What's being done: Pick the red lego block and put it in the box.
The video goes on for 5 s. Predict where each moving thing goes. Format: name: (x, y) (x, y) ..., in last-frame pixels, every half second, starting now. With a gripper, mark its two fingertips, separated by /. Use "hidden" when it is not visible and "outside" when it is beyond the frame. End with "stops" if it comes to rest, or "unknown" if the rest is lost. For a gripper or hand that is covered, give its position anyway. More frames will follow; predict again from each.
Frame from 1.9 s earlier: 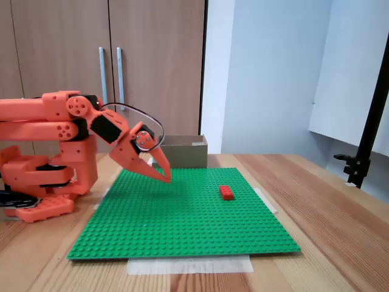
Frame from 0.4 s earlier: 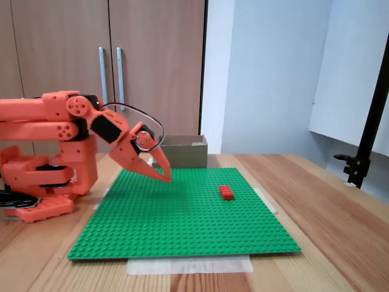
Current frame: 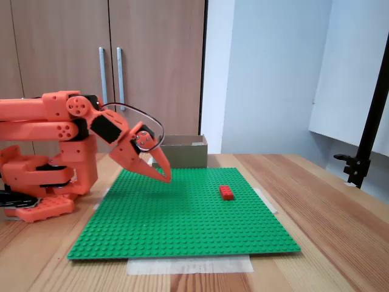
gripper: (161, 199)/(161, 199) (161, 199)/(161, 199) (161, 199)/(161, 199) (161, 199)/(161, 199) (161, 199)/(161, 199) (161, 199)/(161, 199) (161, 199)/(161, 199) (161, 199)/(161, 199) (161, 199)/(161, 199) (162, 198)/(162, 198) (167, 190)/(167, 190)

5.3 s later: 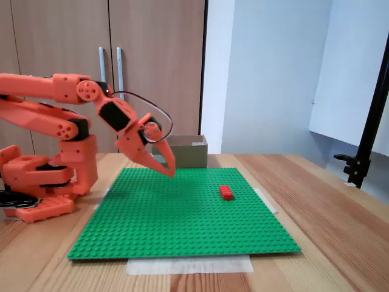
gripper: (174, 178)/(174, 178) (192, 159)/(192, 159) (209, 155)/(209, 155) (223, 159)/(223, 159) (223, 173)/(233, 170) (215, 187)/(238, 183) (219, 189)/(241, 185) (220, 192)/(241, 188) (221, 193)/(243, 189) (220, 196)/(238, 193) (223, 196)/(234, 193)

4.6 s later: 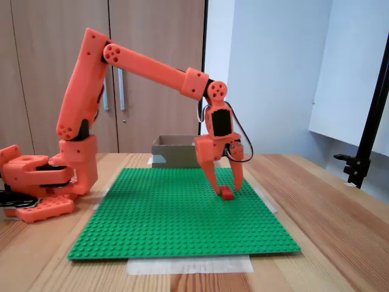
red lego block: (226, 192) (228, 188) (230, 184) (235, 160) (222, 123) (200, 110) (184, 116) (185, 122) (184, 124) (183, 127) (182, 130)
gripper: (221, 196)/(237, 193) (224, 196)/(234, 193) (224, 195)/(231, 194) (236, 164)/(243, 162) (221, 125)/(226, 122) (196, 112)/(200, 109) (181, 119)/(185, 116) (182, 125)/(186, 122) (181, 126)/(185, 124) (179, 129)/(183, 127) (178, 132)/(182, 130)

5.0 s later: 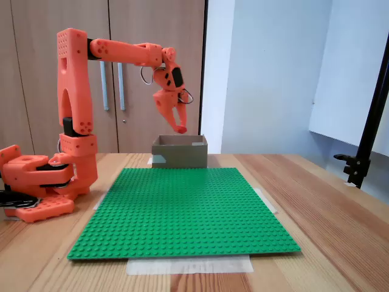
gripper: (178, 132)/(182, 130) (179, 132)/(183, 129) (177, 133)/(184, 128) (181, 115)/(181, 115) (186, 113)/(186, 113) (184, 130)/(184, 130) (178, 160)/(178, 160) (170, 182)/(170, 182) (168, 196)/(168, 196) stops

